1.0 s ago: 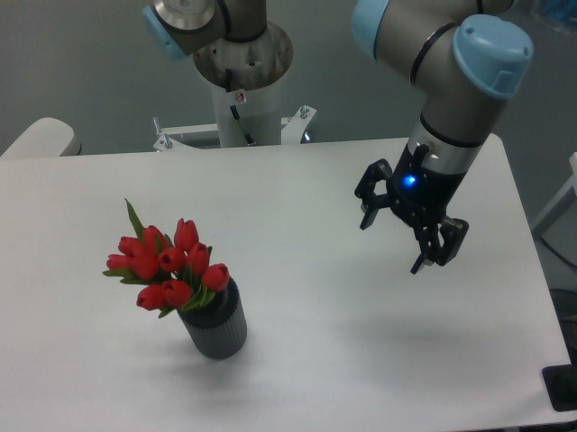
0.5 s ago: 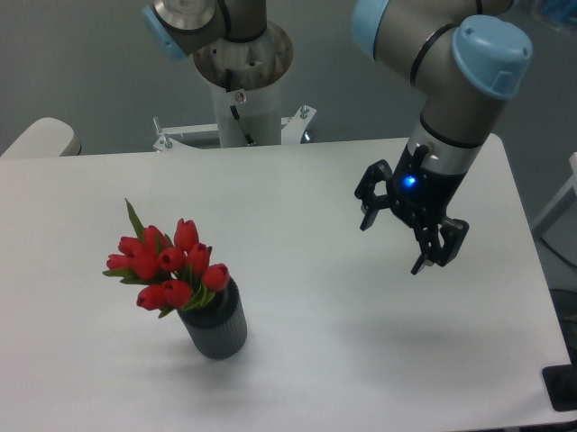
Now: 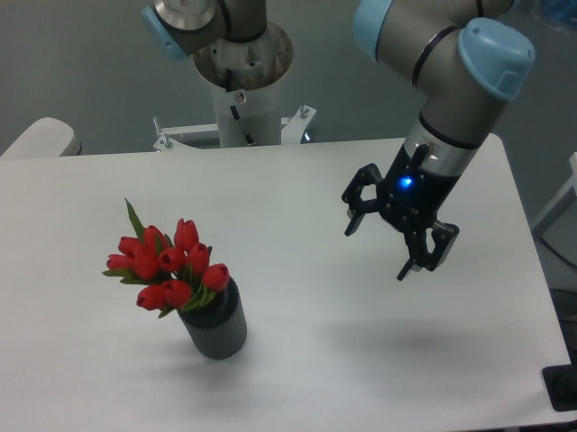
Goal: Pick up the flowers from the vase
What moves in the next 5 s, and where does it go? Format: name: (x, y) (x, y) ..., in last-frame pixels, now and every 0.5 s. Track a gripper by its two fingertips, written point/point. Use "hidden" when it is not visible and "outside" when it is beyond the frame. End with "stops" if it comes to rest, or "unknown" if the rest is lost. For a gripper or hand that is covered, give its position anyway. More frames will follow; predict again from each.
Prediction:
red tulip bouquet: (172, 270) (172, 270) (172, 270) (172, 270) (172, 270) (172, 270) (172, 270) (172, 270) (170, 271) (172, 269) (181, 263)
gripper: (419, 276)/(369, 237) (387, 282)/(336, 242) (347, 288)/(299, 250) (309, 288)/(265, 248) (260, 296)/(223, 255) (241, 306)/(206, 263) (231, 308)/(198, 264) (219, 313)/(188, 268) (210, 313)/(187, 280) (206, 311)/(192, 290) (213, 310)/(198, 290)

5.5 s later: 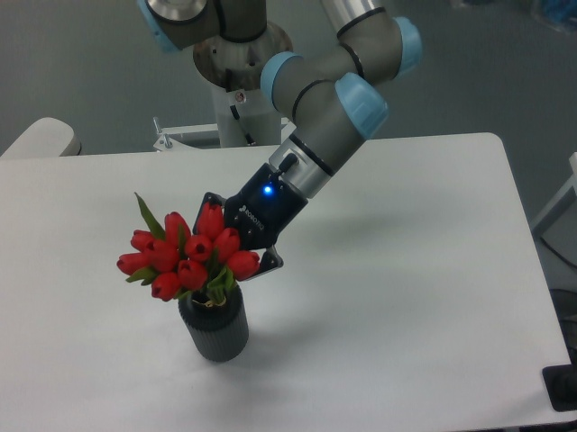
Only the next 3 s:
red tulip bouquet: (191, 257) (188, 238) (186, 215) (193, 189) (301, 223) (403, 252) (414, 261)
gripper: (222, 297)/(203, 277) (220, 286)/(199, 265) (220, 269)/(194, 247) (212, 245)/(183, 222) (316, 275)/(285, 256) (440, 296)/(408, 282) (455, 299)/(424, 288)

